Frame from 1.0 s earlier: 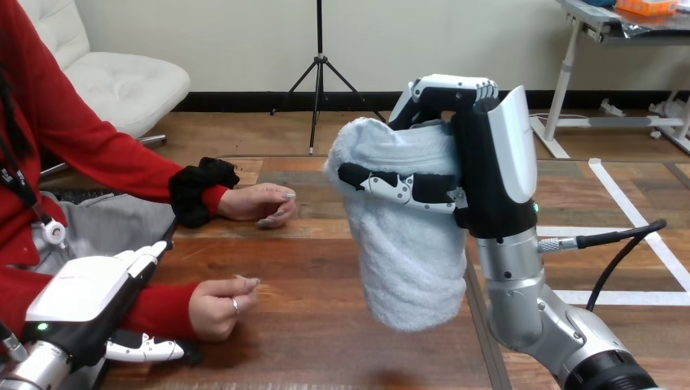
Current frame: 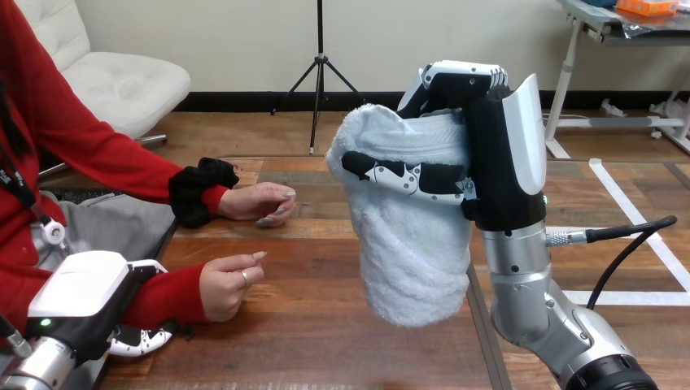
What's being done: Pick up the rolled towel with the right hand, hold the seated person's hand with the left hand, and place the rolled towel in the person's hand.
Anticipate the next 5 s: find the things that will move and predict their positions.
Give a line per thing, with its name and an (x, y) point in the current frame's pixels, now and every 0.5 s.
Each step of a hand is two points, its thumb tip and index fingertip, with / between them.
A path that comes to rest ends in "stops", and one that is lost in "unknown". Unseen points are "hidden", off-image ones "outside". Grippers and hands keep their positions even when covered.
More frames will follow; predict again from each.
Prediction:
rolled light blue towel: (404, 214) (404, 214) (403, 213) (403, 218) (404, 227) (404, 231) (404, 234) (395, 243) (379, 259) (363, 264) (350, 250)
left robot hand: (185, 329)/(168, 274) (184, 328)/(167, 274) (183, 327)/(165, 274) (187, 329)/(168, 274) (189, 333)/(171, 275) (194, 336)/(180, 275) (200, 338)/(191, 276) (208, 345)/(201, 280) (215, 350)/(209, 284) (227, 342)/(223, 276) (247, 329)/(243, 263)
right robot hand: (343, 161)/(394, 124) (342, 160)/(393, 123) (341, 159)/(392, 122) (342, 163)/(391, 127) (344, 172)/(392, 138) (345, 177)/(389, 143) (346, 180)/(385, 147) (338, 189)/(377, 156) (322, 204)/(360, 171) (304, 209)/(341, 175) (287, 196)/(326, 162)
human hand with ring on the left: (266, 254)/(263, 274) (269, 255)/(266, 274) (272, 256)/(268, 275) (276, 262)/(270, 279) (278, 264)/(272, 281) (286, 272)/(281, 289) (295, 282)/(291, 299) (303, 278)/(314, 319) (307, 274)/(330, 339) (314, 274)/(342, 334) (316, 269)/(365, 318)

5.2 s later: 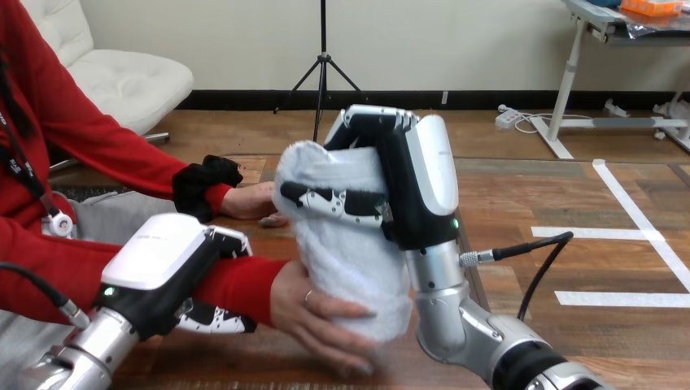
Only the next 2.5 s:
rolled light blue towel: (346, 242) (348, 221) (346, 210) (343, 201) (345, 199) (334, 196)
left robot hand: (256, 324)/(251, 259) (262, 311)/(257, 243) (267, 308)/(261, 239) (273, 308)/(266, 237) (275, 307)/(270, 236) (284, 314)/(288, 224)
right robot hand: (281, 189)/(321, 154) (285, 164)/(328, 131) (283, 150)/(330, 119) (278, 141)/(329, 112) (281, 139)/(332, 111) (271, 144)/(316, 95)
human hand with ring on the left: (315, 265)/(376, 312) (327, 243)/(386, 283) (329, 236)/(386, 271) (330, 233)/(387, 266) (331, 231)/(388, 264) (332, 228)/(386, 255)

